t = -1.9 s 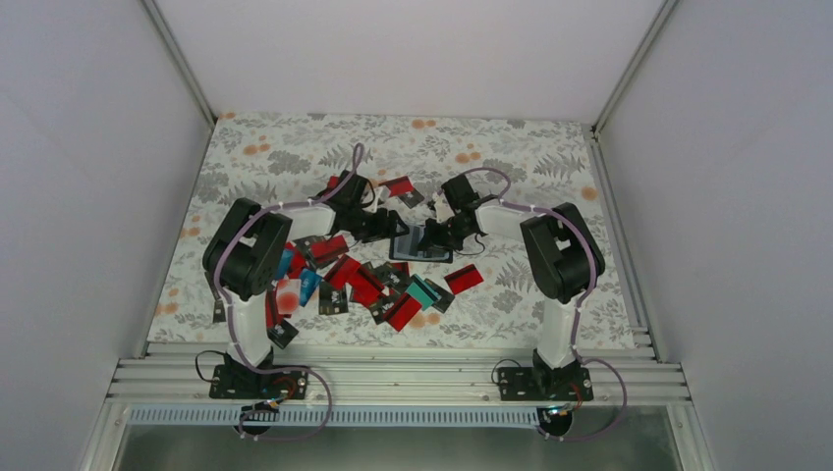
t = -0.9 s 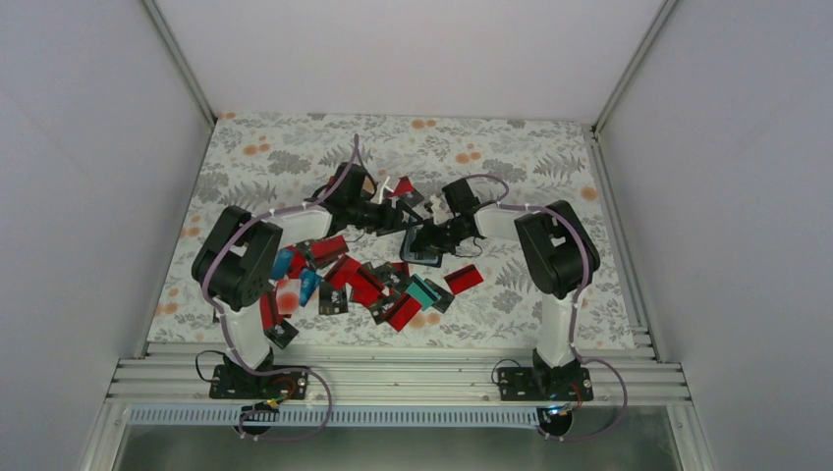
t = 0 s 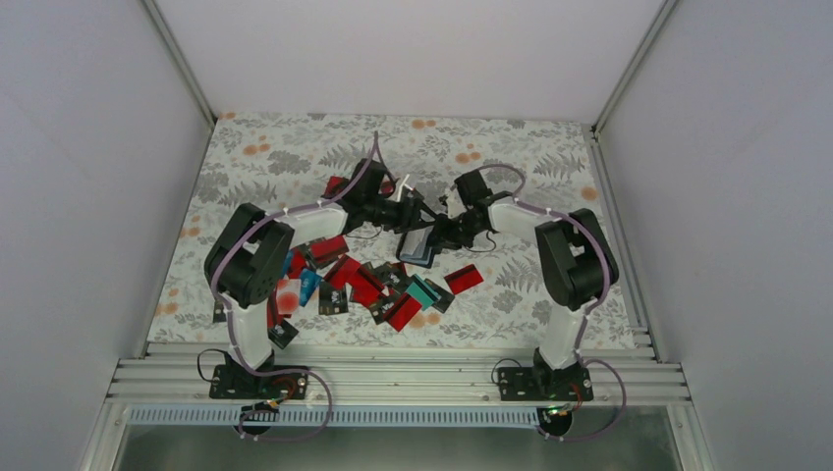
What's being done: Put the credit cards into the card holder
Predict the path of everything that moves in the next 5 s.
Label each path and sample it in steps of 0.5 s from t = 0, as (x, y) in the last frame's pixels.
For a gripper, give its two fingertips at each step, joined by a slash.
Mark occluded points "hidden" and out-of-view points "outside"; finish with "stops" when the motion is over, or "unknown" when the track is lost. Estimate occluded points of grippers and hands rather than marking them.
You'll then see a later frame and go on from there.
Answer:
robot's left gripper: (426, 225)/(439, 221) (411, 230)/(430, 227) (360, 234)/(387, 232) (381, 234)/(402, 232) (393, 238)/(413, 236) (419, 228)/(440, 229) (422, 237)/(437, 238) (423, 237)/(432, 238) stops
robot's right gripper: (426, 243)/(431, 244) (436, 242)/(446, 243) (432, 239)/(444, 241) (432, 245)/(440, 247) (432, 244)/(438, 245) (431, 244)/(436, 245) (437, 249)/(447, 250) (438, 249)/(451, 249) (432, 256)/(445, 253) (442, 253)/(454, 250) (438, 251)/(451, 248)

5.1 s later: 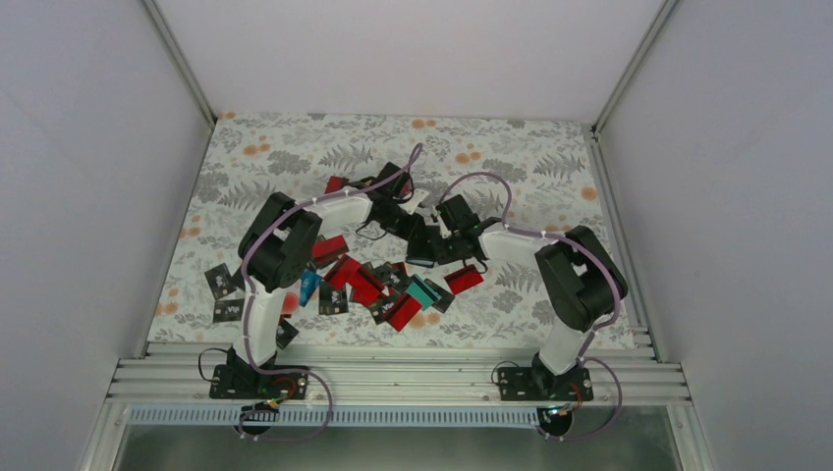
robot's right gripper: (438, 251)/(445, 248) (445, 244)/(447, 244) (451, 244)/(453, 245) (455, 240)/(468, 247) (445, 217)/(460, 221) (441, 233)/(451, 237) (436, 237)/(444, 240) (440, 247)/(449, 250) (445, 231)/(458, 234) (440, 237)/(452, 240) (439, 243)/(451, 246)

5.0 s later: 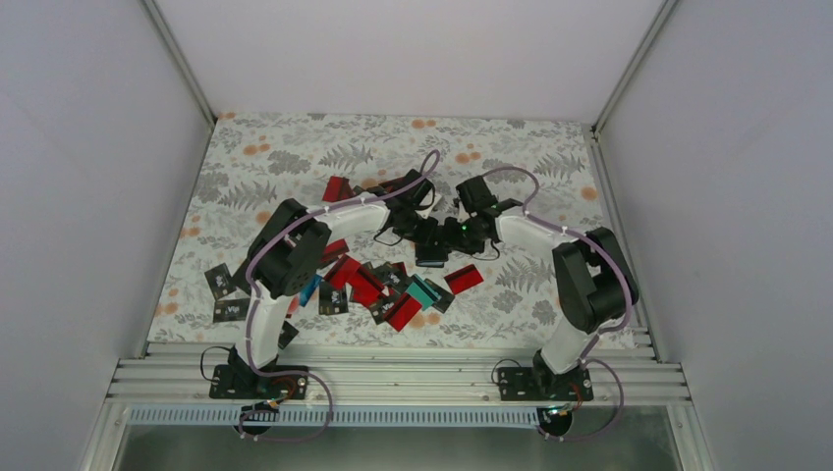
robot's left gripper: (429, 239)/(433, 240) (430, 239)/(434, 240) (429, 239)/(433, 241) (426, 240)/(430, 241) (427, 241)/(429, 241) (408, 240)/(417, 242) (401, 258)/(410, 260) (408, 257)/(416, 259) stops
robot's right gripper: (439, 243)/(451, 246) (441, 243)/(455, 245) (440, 243)/(454, 245) (435, 241)/(448, 243) (436, 244)/(450, 246) (434, 227)/(450, 229) (430, 245)/(443, 247) (427, 244)/(440, 246) (432, 248)/(442, 248) stops

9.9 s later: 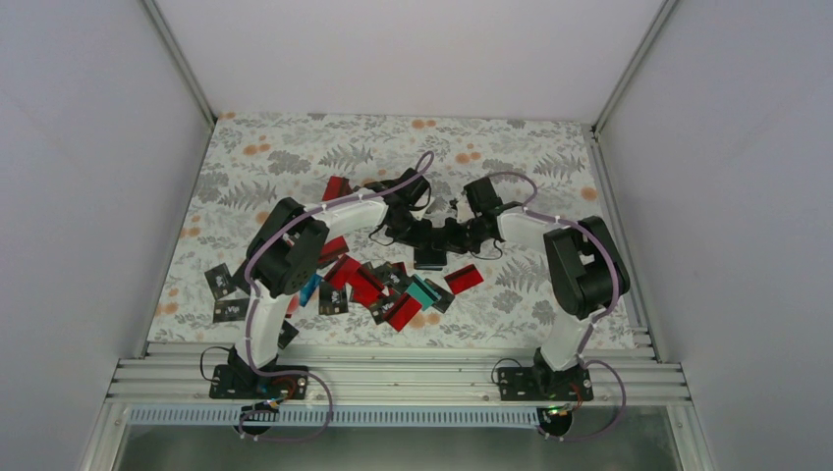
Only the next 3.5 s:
robot's left gripper: (418, 243)/(430, 247) (418, 244)/(430, 247) (409, 243)/(423, 246) (338, 173)/(381, 180) (253, 184)/(304, 184) (246, 209)/(292, 211) (242, 226)/(284, 223) (247, 206)/(288, 206)
robot's right gripper: (435, 246)/(437, 246) (435, 246)/(437, 246) (427, 240)/(434, 241) (438, 148)/(478, 151) (506, 168)/(552, 178) (519, 216)/(561, 221) (522, 209)/(561, 213) (514, 200)/(552, 200)

